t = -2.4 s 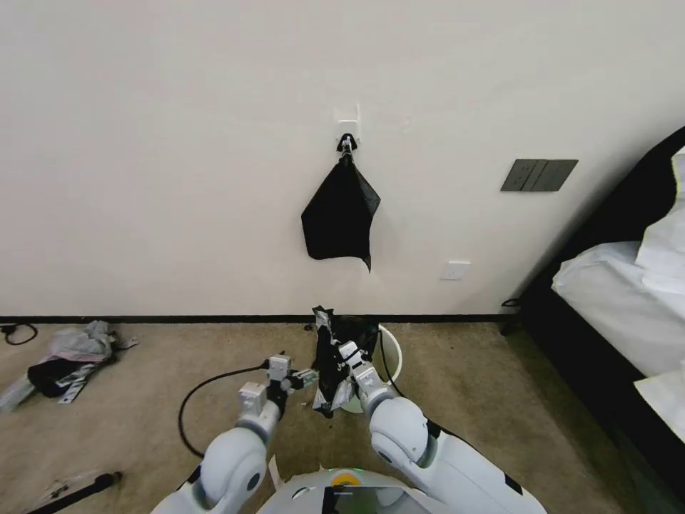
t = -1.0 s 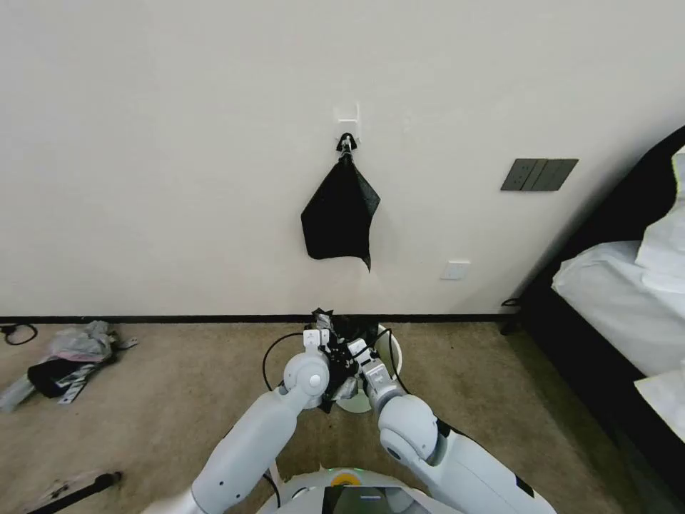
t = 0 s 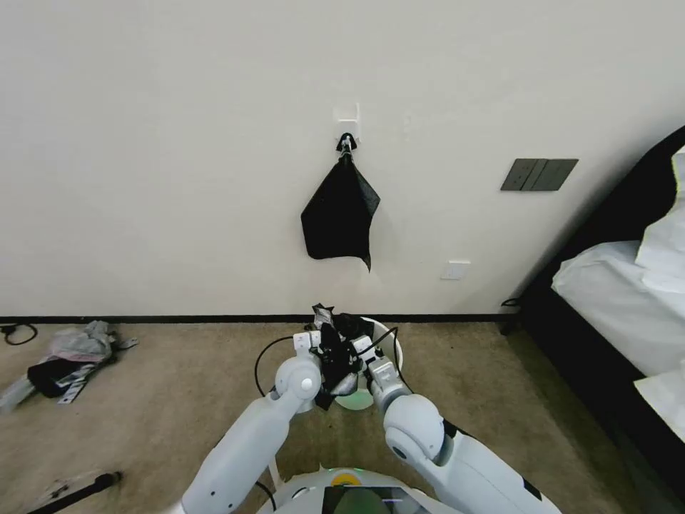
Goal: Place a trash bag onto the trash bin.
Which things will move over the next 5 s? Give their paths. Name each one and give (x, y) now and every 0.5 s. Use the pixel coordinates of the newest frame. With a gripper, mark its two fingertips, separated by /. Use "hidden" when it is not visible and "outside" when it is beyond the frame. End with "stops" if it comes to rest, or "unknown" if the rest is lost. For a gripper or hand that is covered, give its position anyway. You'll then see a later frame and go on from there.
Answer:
black plastic trash bag: (338, 352) (341, 342) (344, 339) (346, 338) (344, 340) (341, 344) stops
pale green trash bin with white rim: (359, 362) (351, 356) (345, 352) (342, 350) (339, 346) (338, 346) (339, 349) (341, 352) (343, 354) stops
robot's left gripper: (327, 349)/(327, 349) (316, 342)/(316, 342) (308, 341)/(308, 341) (304, 338)/(305, 338) (302, 334)/(303, 334) (301, 332)/(302, 332) (303, 334)/(303, 334) stops
robot's right gripper: (351, 339)/(351, 339) (373, 321)/(373, 321) (399, 320)/(398, 320) (405, 335)/(404, 335) (415, 319)/(396, 329) (406, 311)/(379, 339) (388, 306)/(372, 339) (370, 302)/(359, 336) (362, 300)/(355, 325) (350, 319)/(348, 327) (358, 310)/(358, 310)

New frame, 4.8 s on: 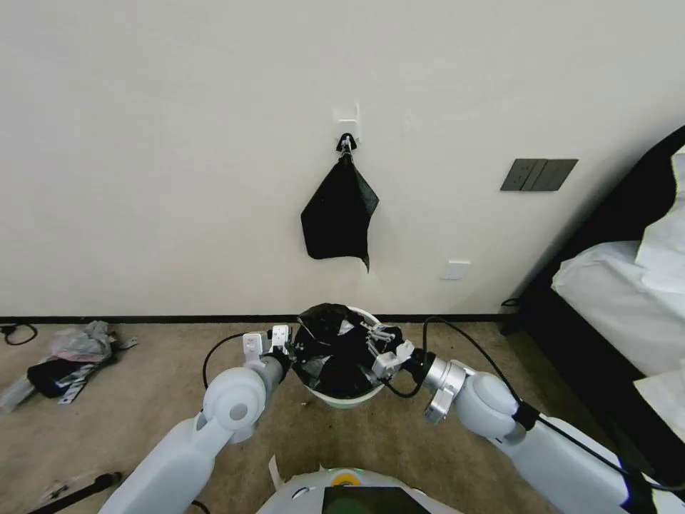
black plastic trash bag: (339, 349) (349, 340) (355, 337) (355, 340) (352, 338) (349, 338) (346, 337) (338, 330) (338, 329) (337, 328) (333, 325)
pale green trash bin with white rim: (341, 356) (346, 362) (348, 365) (346, 361) (343, 354) (337, 350) (336, 350) (331, 342) (331, 340) (330, 337) (327, 332)
robot's left gripper: (306, 340)/(306, 340) (310, 333)/(310, 333) (313, 327)/(314, 327) (312, 323)/(312, 323) (308, 327)/(308, 327) (302, 327)/(303, 327) (297, 326)/(298, 326) (294, 323)/(295, 323) (294, 323)/(295, 323) (295, 321)/(296, 321) (297, 317)/(297, 317)
robot's right gripper: (350, 320)/(350, 320) (373, 294)/(373, 294) (393, 302)/(393, 302) (393, 318)/(393, 318) (406, 300)/(393, 310) (411, 306)/(384, 317) (411, 307)/(384, 313) (412, 331)/(391, 322) (396, 329)/(388, 325) (395, 333)/(395, 333) (386, 354)/(386, 354)

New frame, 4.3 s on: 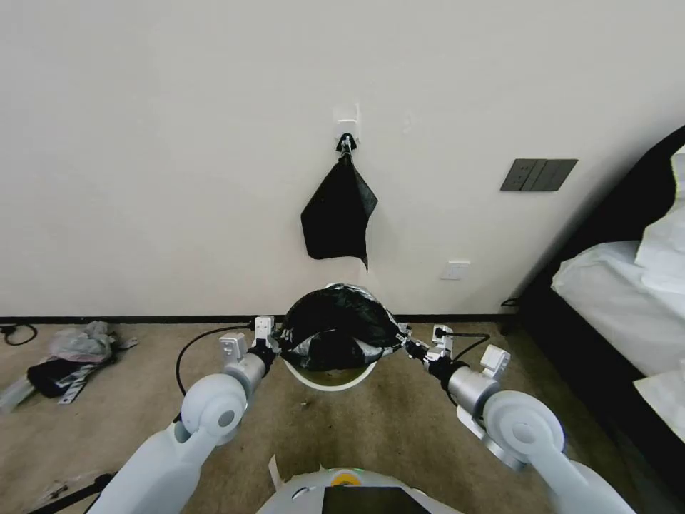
robot's right gripper: (394, 330)/(393, 329) (393, 347)/(393, 347) (388, 347)/(383, 345) (414, 332)/(395, 327) (374, 338)/(346, 351) (368, 345)/(341, 359) (365, 355)/(347, 365) (357, 358)/(354, 361) (347, 363)/(347, 363) (340, 373)/(340, 373) (339, 377)/(338, 377)

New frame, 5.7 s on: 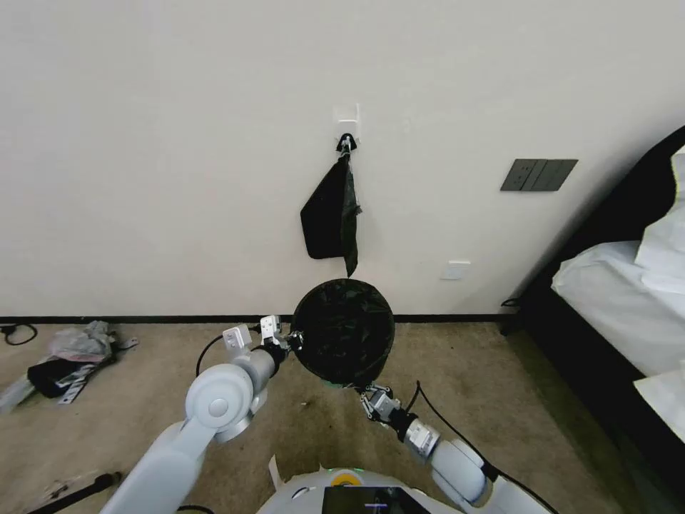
black plastic trash bag: (344, 333) (339, 332) (337, 329) (337, 334) (336, 339) (338, 342) (342, 342) (344, 344) (345, 346) stops
pale green trash bin with white rim: (342, 333) (339, 333) (337, 331) (337, 337) (336, 342) (338, 345) (341, 345) (343, 346) stops
robot's left gripper: (305, 329)/(305, 329) (302, 327)/(302, 326) (299, 321)/(300, 321) (289, 320)/(289, 320) (297, 330)/(298, 330) (300, 327)/(300, 327) (302, 326)/(302, 326) (304, 329)/(305, 329) stops
robot's right gripper: (351, 379)/(351, 379) (354, 376)/(343, 394) (353, 383)/(331, 422) (358, 360)/(333, 382) (358, 347)/(351, 350) (337, 339)/(337, 339) stops

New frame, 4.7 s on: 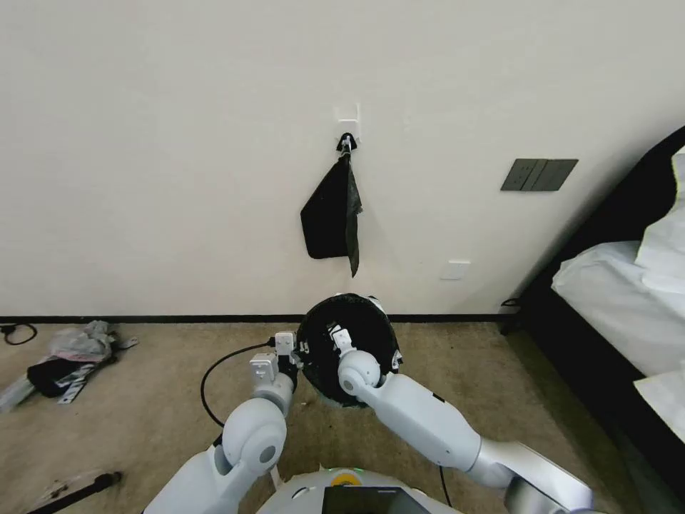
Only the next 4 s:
black plastic trash bag: (347, 350) (346, 349) (344, 361) (343, 369) stops
pale green trash bin with white rim: (346, 350) (345, 350) (343, 362) (343, 370) stops
robot's left gripper: (305, 333)/(305, 332) (304, 333)/(304, 333) (303, 341)/(304, 341) (307, 364)/(308, 364) (304, 368)/(311, 366) (290, 364)/(313, 359) (246, 323)/(282, 323) (229, 330)/(271, 332) (234, 335)/(275, 337)
robot's right gripper: (334, 340)/(334, 340) (332, 339)/(331, 339) (339, 333)/(324, 341) (363, 333)/(331, 347) (367, 335)/(335, 349) (374, 331)/(341, 344) (418, 312)/(382, 316) (450, 327)/(408, 329) (443, 330)/(401, 333)

